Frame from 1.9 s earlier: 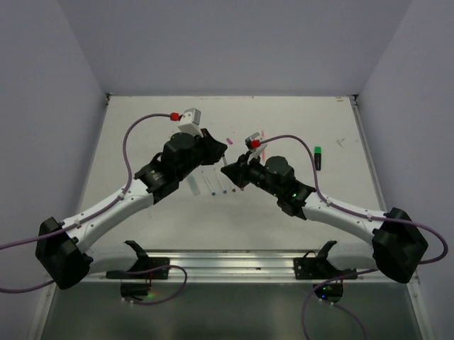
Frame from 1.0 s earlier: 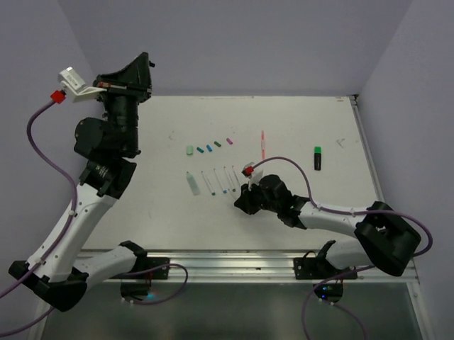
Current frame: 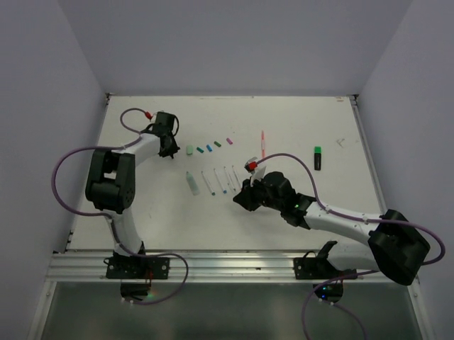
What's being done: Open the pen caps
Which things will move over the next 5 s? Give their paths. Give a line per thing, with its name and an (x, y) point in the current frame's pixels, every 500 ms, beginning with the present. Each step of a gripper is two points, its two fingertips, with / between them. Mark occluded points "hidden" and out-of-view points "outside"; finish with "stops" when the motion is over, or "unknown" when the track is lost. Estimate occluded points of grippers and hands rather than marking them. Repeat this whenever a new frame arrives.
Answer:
thin white pen with black end: (238, 194) (236, 195) (234, 195) (225, 193) (193, 192) hidden hidden hidden hidden (182, 188) (182, 188)
robot's left gripper: (170, 153)/(172, 152) (171, 154)/(175, 153) (169, 155)/(183, 150) (169, 156)/(184, 150) (149, 138)/(171, 129) (119, 156)/(144, 146) stops
robot's right gripper: (234, 198)/(235, 197) (233, 200)/(235, 199) (231, 200)/(232, 199) (224, 197)/(225, 196) (194, 196)/(195, 196) (184, 193)/(185, 192) (184, 191)/(186, 190) (182, 190)/(185, 188) (181, 190)/(187, 188) (178, 181)/(188, 176) (242, 144)/(255, 144)

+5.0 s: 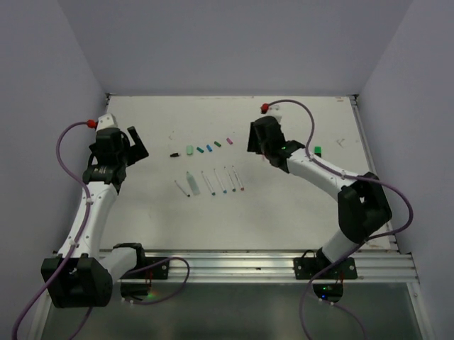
black highlighter with green tip: (318, 159) (318, 159) (317, 160) (284, 161) (227, 162) hidden hidden (216, 166) (216, 166) (211, 167) (207, 168)
bright green highlighter cap: (318, 149) hidden hidden hidden (221, 154) hidden hidden hidden hidden hidden hidden
robot's left gripper: (117, 159)/(142, 148) (119, 159)/(143, 148) (120, 159)/(144, 149) (148, 153)/(168, 146) (192, 149)/(209, 148) (207, 158)/(221, 156) (212, 157)/(219, 157) (211, 154)/(220, 153) (215, 154)/(219, 153) (213, 151)/(216, 151) (208, 150)/(211, 151)
robot's right gripper: (251, 143)/(264, 143) (311, 151)/(323, 156) (314, 159)/(322, 162) (294, 155)/(300, 156) (227, 165)/(233, 162) (216, 171)/(222, 168) (215, 171)/(220, 167) (215, 171)/(221, 168) (215, 171)/(220, 168) (213, 177)/(222, 170) (218, 178)/(226, 168)

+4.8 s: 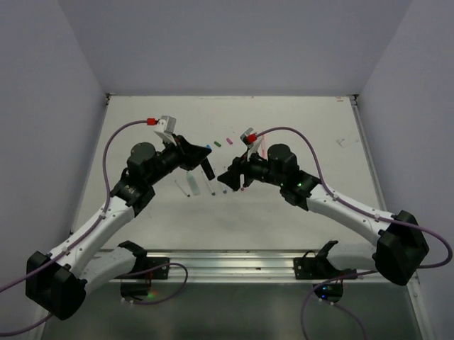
black highlighter with green tip: (206, 167) (209, 169) (210, 169) (211, 169) (213, 168) (215, 164) (214, 162) (215, 180) (221, 199) (227, 188) (228, 188)
bright green highlighter cap: hidden hidden hidden hidden hidden hidden hidden hidden (165, 98) hidden (157, 165)
robot's left gripper: (208, 149)/(210, 149) (213, 153)/(215, 154) (215, 152)/(217, 154) (216, 154)/(218, 156) (219, 154)/(220, 156) (223, 149)/(224, 151) (222, 141)/(223, 143) (197, 86)/(198, 91) (183, 88)/(186, 91) (159, 145)/(162, 145) (154, 163)/(157, 162)
robot's right gripper: (218, 178)/(227, 168) (211, 180)/(216, 171) (206, 179)/(208, 172) (206, 178)/(206, 176) (207, 180)/(208, 178) (209, 177)/(210, 174) (207, 171)/(207, 168) (214, 214)/(214, 212) (219, 206)/(219, 204) (225, 196)/(226, 193) (226, 198)/(227, 195)

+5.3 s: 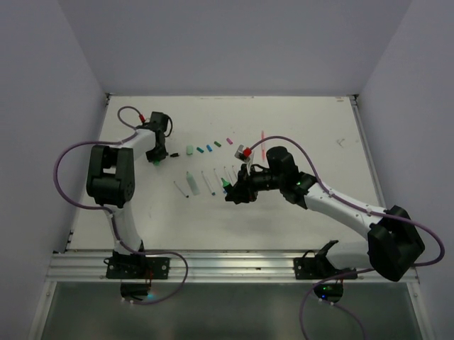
black highlighter with green tip: (228, 188) (228, 188) (226, 189) (187, 191) (171, 194) (164, 197) stops
robot's left gripper: (154, 162)/(157, 161) (151, 159)/(158, 158) (144, 156)/(162, 152) (114, 126)/(141, 116) (114, 151)/(141, 142) (112, 151)/(139, 142) (112, 151)/(139, 142) (112, 151)/(138, 142) (112, 151)/(138, 142) (112, 151)/(139, 142) (119, 148)/(145, 140)
robot's right gripper: (226, 198)/(227, 195) (226, 198)/(227, 196) (224, 199)/(225, 196) (186, 200)/(188, 199) (170, 204)/(173, 203) (162, 199)/(167, 197) (165, 198)/(171, 195) (169, 189)/(178, 184) (235, 142)/(248, 140) (261, 148)/(272, 148) (266, 148)/(267, 148)

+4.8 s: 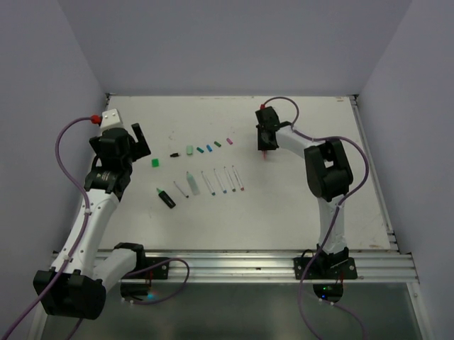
slim orange pen: (264, 145) (261, 151) (237, 165) (226, 171) (226, 171) (224, 171) (224, 170) (222, 169) (229, 182) (235, 189) (237, 187)
robot's left gripper: (114, 151)/(141, 142) (150, 146)/(173, 139) (204, 145)/(223, 142) (216, 150)/(228, 147) (221, 148)/(223, 147) (222, 149)/(223, 148) (222, 147)/(223, 146) (219, 144)/(220, 144) (198, 109)/(199, 108) (170, 86)/(171, 86) (161, 142)/(163, 141)
robot's right gripper: (263, 148)/(267, 148) (271, 157)/(272, 157) (235, 169)/(235, 168) (227, 173)/(227, 172) (226, 172)/(226, 172) (222, 177)/(230, 172) (219, 175)/(224, 172) (218, 172)/(220, 170) (226, 187)/(228, 186) (235, 196)/(237, 195) (236, 195)/(238, 194)

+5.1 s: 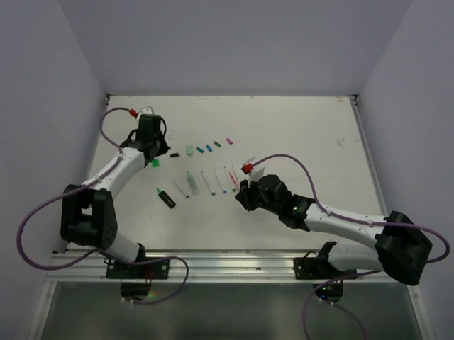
slim orange pen: (237, 187) (238, 187) (238, 187) (233, 187) (197, 184) (177, 190) (177, 191) (175, 198) stops
robot's left gripper: (162, 148)/(163, 148) (165, 157)/(167, 156) (163, 161)/(167, 160) (163, 155)/(170, 153) (121, 124)/(148, 113) (98, 156)/(125, 143) (98, 155)/(125, 142) (98, 155)/(125, 142) (99, 151)/(127, 139) (69, 157)/(100, 141) (13, 182)/(45, 156)
robot's right gripper: (236, 196)/(238, 195) (237, 196)/(239, 194) (237, 195)/(239, 194) (234, 196)/(236, 195) (194, 191)/(195, 190) (177, 198)/(179, 197) (177, 198)/(179, 197) (176, 199)/(179, 197) (176, 181)/(188, 174) (259, 146)/(285, 141) (331, 147)/(366, 149)

